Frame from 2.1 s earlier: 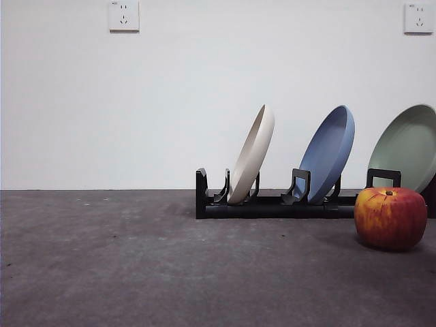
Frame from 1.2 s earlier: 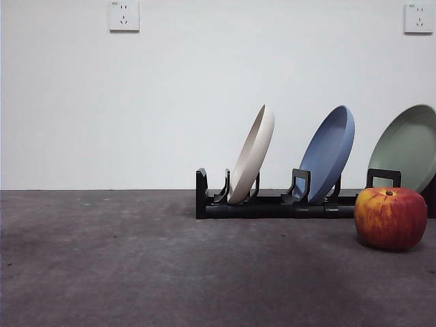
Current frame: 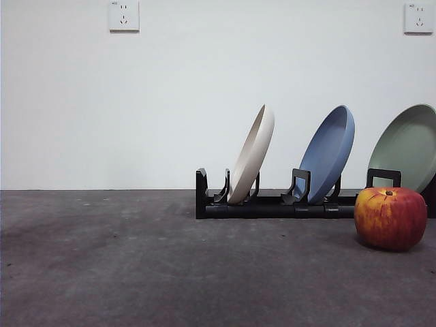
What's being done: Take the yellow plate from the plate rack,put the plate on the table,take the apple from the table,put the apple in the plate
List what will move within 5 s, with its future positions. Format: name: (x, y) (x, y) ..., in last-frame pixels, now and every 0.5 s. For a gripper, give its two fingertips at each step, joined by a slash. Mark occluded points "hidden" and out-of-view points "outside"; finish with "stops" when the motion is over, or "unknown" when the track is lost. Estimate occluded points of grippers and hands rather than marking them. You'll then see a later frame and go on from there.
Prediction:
pale yellow plate: (251, 154) (251, 154) (251, 154) (251, 154) (251, 154) (253, 152) (257, 126) (244, 68) (200, 13) (184, 63) (197, 189)
left gripper: outside outside (217, 61)/(251, 26) (237, 122)/(275, 98) (255, 126)/(286, 108) (267, 114)/(279, 112) (269, 87)/(280, 85) (270, 44)/(282, 42) outside outside (221, 187)/(223, 198)

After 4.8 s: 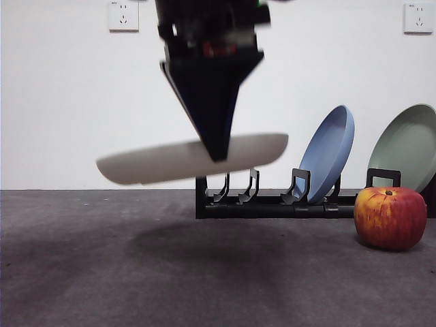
pale yellow plate: (193, 159) (204, 239) (206, 245) stops
red and yellow apple: (390, 218) (390, 218) (390, 218) (390, 218) (390, 218) (390, 218) (391, 218) (377, 176) (280, 104) (221, 183) (214, 217)
left gripper: (217, 151)/(219, 161) (228, 246)/(230, 259) (228, 264)/(231, 279) (242, 172)/(265, 185) outside outside outside outside outside outside outside
right gripper: outside outside outside outside (403, 56)/(435, 72) (363, 148)/(422, 157) (354, 217)/(419, 214) (343, 184)/(407, 177) (247, 105)/(307, 112) (187, 189)/(249, 184) (180, 228)/(244, 219)

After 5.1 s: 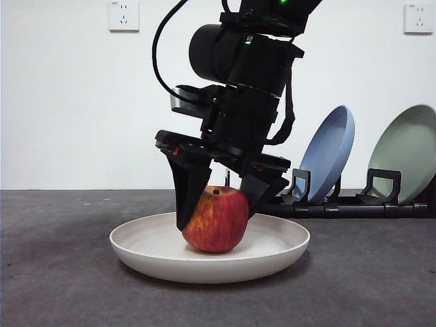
right gripper: (181, 230)/(245, 221) (176, 232)/(245, 230) (178, 191)/(248, 196) (211, 60)/(281, 90) outside outside outside outside outside outside outside

